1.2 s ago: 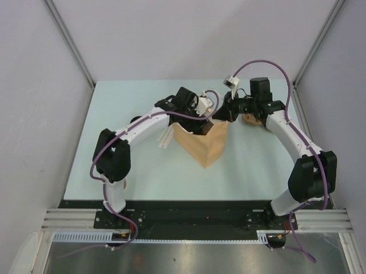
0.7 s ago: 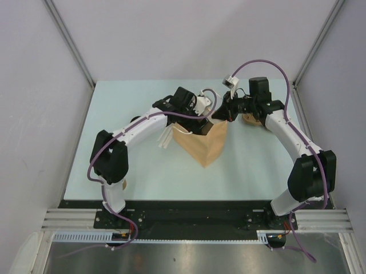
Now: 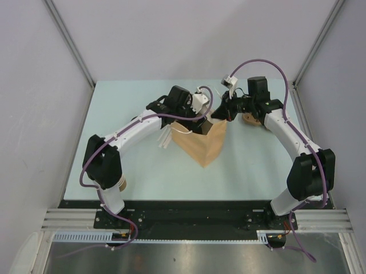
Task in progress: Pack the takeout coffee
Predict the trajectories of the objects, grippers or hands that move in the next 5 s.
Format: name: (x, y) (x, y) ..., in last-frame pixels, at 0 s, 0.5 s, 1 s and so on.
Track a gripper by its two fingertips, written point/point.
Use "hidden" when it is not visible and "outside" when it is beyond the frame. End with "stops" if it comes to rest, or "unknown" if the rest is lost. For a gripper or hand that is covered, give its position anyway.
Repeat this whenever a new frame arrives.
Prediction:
brown paper bag: (201, 130) (200, 130) (200, 129) (201, 128) (207, 120) (217, 113) stops
coffee cup with black lid: hidden hidden (193, 135) (194, 134) (200, 126) (213, 120) stops
robot's left gripper: (186, 116)/(198, 130) (188, 106)/(200, 121) (190, 100)/(202, 115) (175, 73)/(191, 84) (155, 74)/(172, 81) (152, 89)/(168, 96) (155, 96)/(170, 102) (158, 103)/(168, 107) (162, 114)/(168, 116) (165, 123)/(170, 125) (166, 123)/(168, 125)
robot's right gripper: (212, 116)/(212, 116) (212, 115)/(212, 115) (212, 115)/(212, 115) (215, 112)/(215, 112) (223, 106)/(223, 106) (230, 101)/(230, 101) (233, 102)/(233, 102) (230, 104)/(236, 108) (232, 100)/(244, 106) (238, 96)/(255, 98) (244, 92)/(264, 93)

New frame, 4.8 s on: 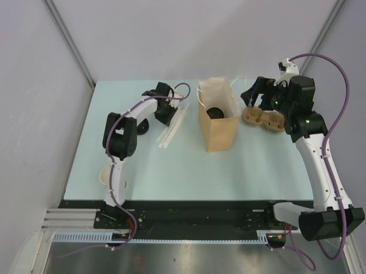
white wrapped straw: (169, 124) (168, 120) (165, 73) (178, 73) (183, 77) (189, 76) (217, 61) (220, 86) (216, 103) (212, 113) (210, 116)
robot's left gripper: (166, 124)/(169, 126) (168, 123)/(168, 123) (166, 80)/(166, 80) (175, 71)/(175, 71) (182, 82)/(182, 82) (186, 83)/(186, 84) (173, 77)/(181, 87) (162, 76)/(174, 87) (157, 85)/(170, 94) (155, 89)/(168, 97) (146, 90)/(161, 96)
robot's right gripper: (242, 94)/(261, 96) (246, 80)/(267, 78) (239, 52)/(259, 47) (189, 52)/(204, 40) (181, 55)/(191, 46) (186, 55)/(186, 55) (219, 40)/(219, 40) (218, 68)/(218, 68) (212, 91)/(212, 91) (208, 97)/(215, 96) (207, 80)/(225, 76)

